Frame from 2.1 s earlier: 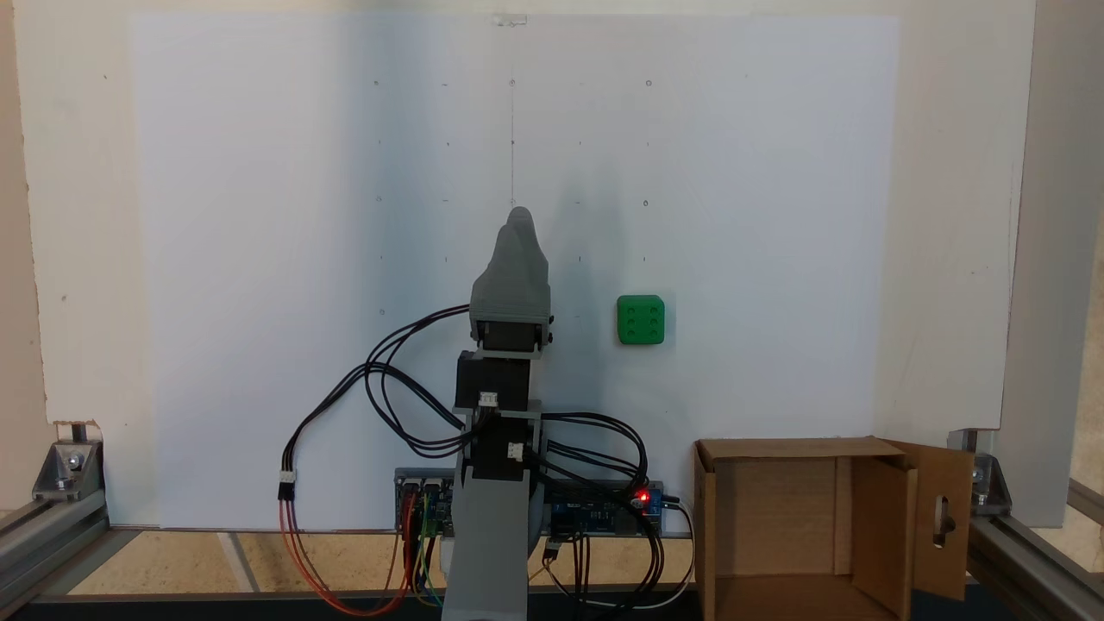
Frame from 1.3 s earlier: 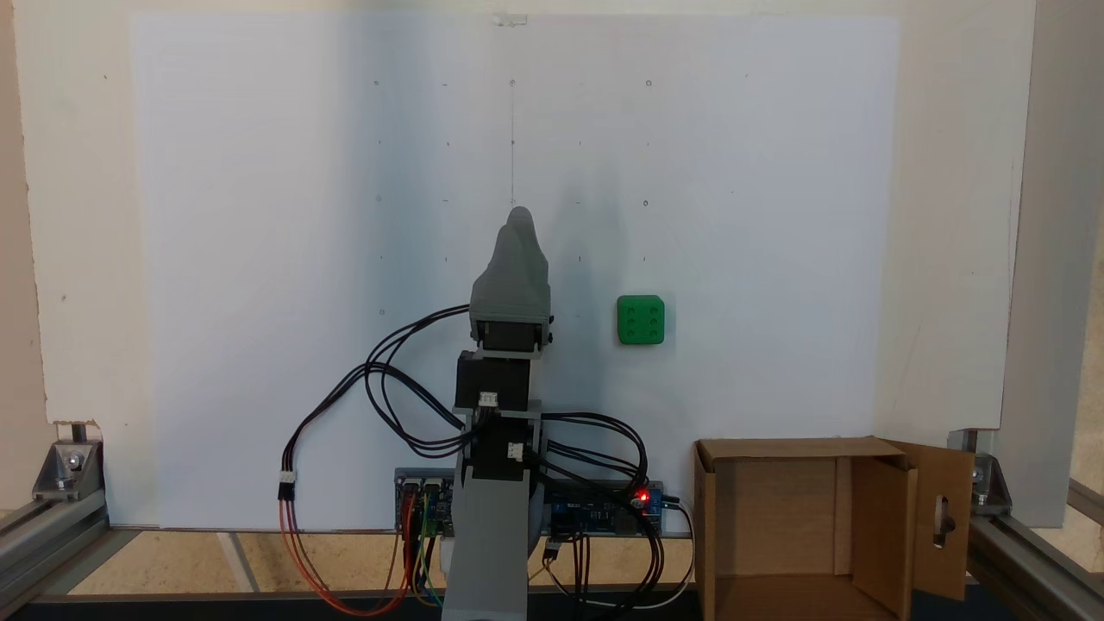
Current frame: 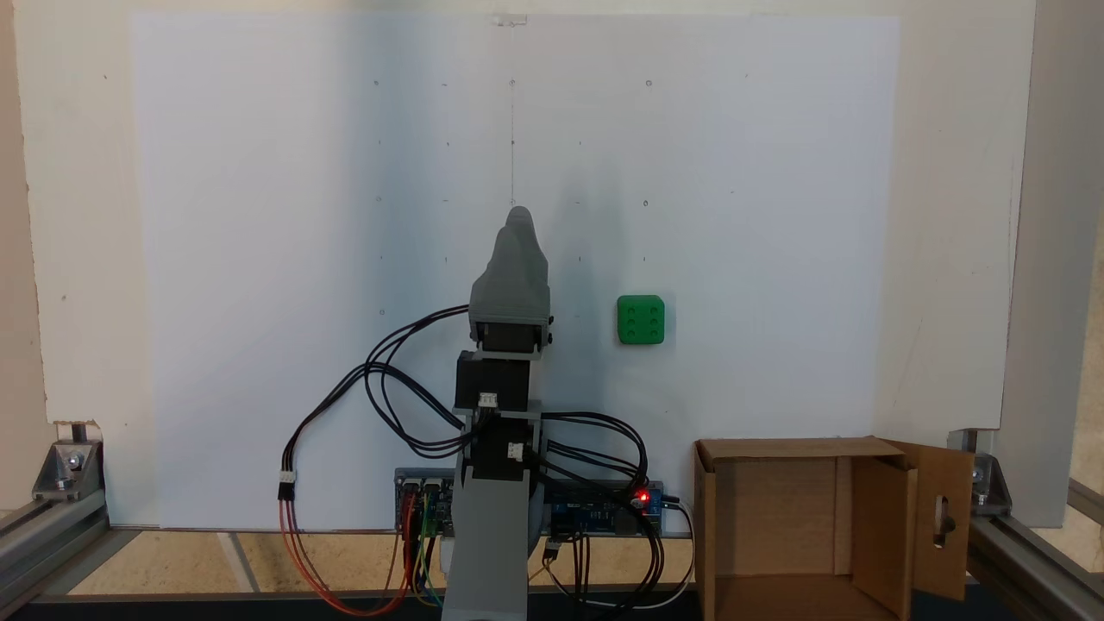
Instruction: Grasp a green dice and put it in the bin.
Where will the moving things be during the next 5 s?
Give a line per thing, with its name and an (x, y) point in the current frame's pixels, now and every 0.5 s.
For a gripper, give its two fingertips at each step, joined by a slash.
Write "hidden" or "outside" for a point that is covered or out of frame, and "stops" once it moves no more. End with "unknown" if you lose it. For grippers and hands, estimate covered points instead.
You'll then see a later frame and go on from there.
grey robot gripper: (521, 210)/(509, 228) (510, 160)/(507, 182) (541, 176)/(536, 202) (590, 289)/(575, 324) (629, 282)/(621, 344) (640, 287)/(635, 353) (640, 292)/(638, 359) (631, 290)/(634, 357) (639, 282)/(639, 351) (641, 278)/(640, 348) (643, 274)/(641, 346)

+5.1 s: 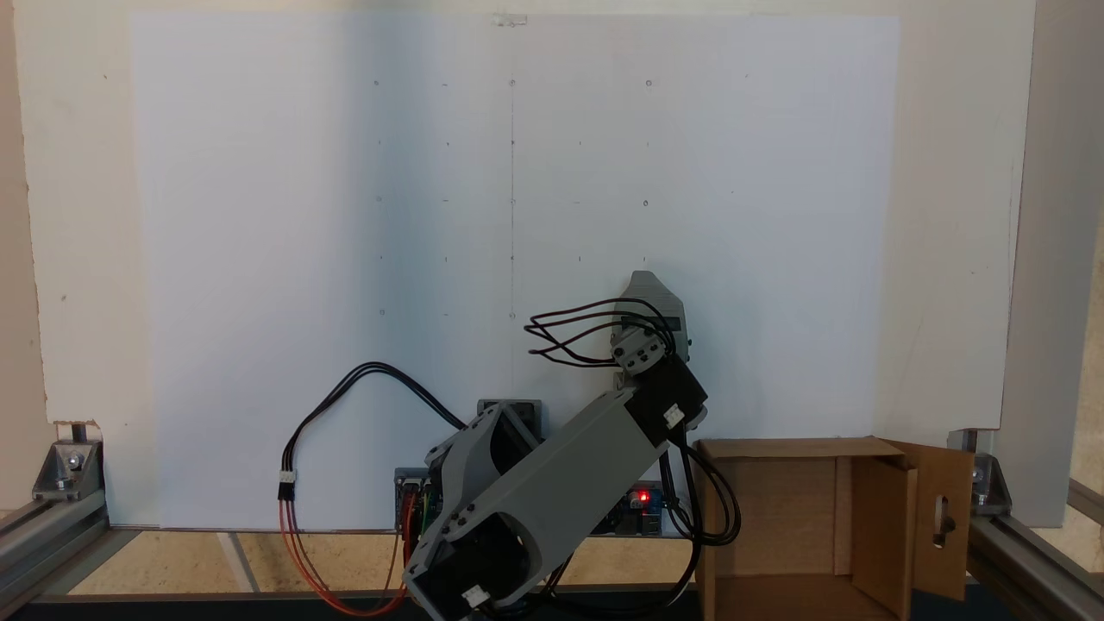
green dice: hidden hidden hidden hidden hidden hidden hidden (715, 358) (817, 499) (829, 524) (812, 526)
grey robot gripper: (643, 273)/(642, 345) (647, 271)/(643, 345) (651, 269)/(645, 345) (649, 267)/(644, 344) (650, 269)/(644, 343) (650, 289)/(645, 343) (684, 299)/(662, 346) (742, 341)/(701, 379) (845, 497)/(791, 508) (861, 537)/(801, 534) (973, 492)/(868, 505)

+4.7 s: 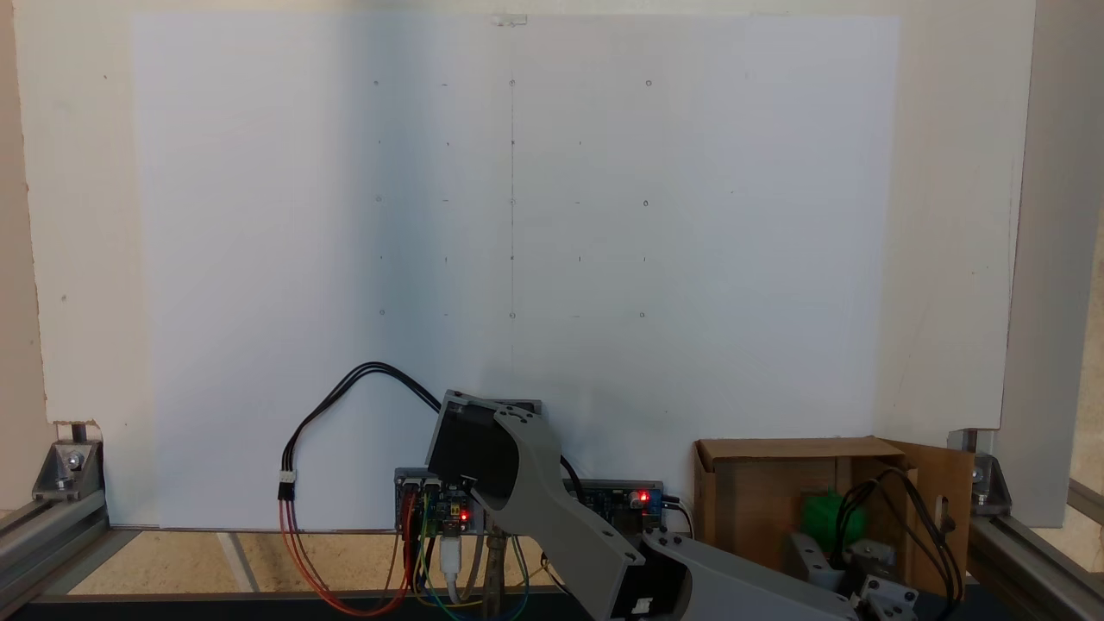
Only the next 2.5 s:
green dice: (831, 517) (799, 531) stops
grey robot gripper: (871, 545)/(799, 538) (1040, 457)/(914, 483) (740, 110)/(712, 162) (485, 164)/(486, 186) (505, 168)/(505, 185) (526, 173)/(523, 183)

